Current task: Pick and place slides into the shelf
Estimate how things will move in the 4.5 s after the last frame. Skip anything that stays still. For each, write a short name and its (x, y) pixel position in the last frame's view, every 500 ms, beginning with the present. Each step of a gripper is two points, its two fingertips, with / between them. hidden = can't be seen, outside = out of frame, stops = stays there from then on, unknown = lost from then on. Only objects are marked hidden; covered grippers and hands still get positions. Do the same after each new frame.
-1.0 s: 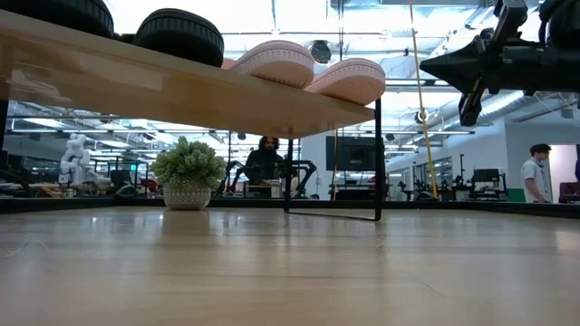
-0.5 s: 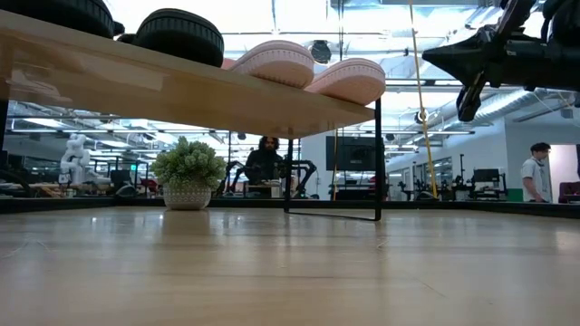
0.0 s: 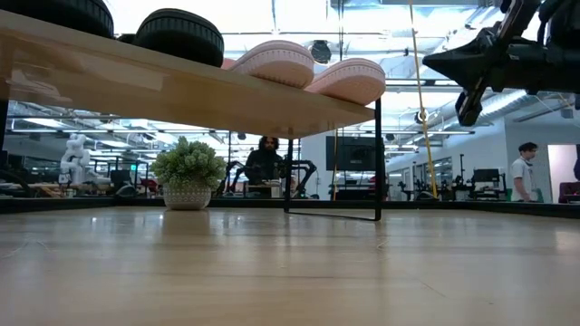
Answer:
robot's left gripper: (135, 60)/(135, 60) (138, 79)/(138, 79) (138, 92)/(138, 92) (137, 94)/(138, 94) stops

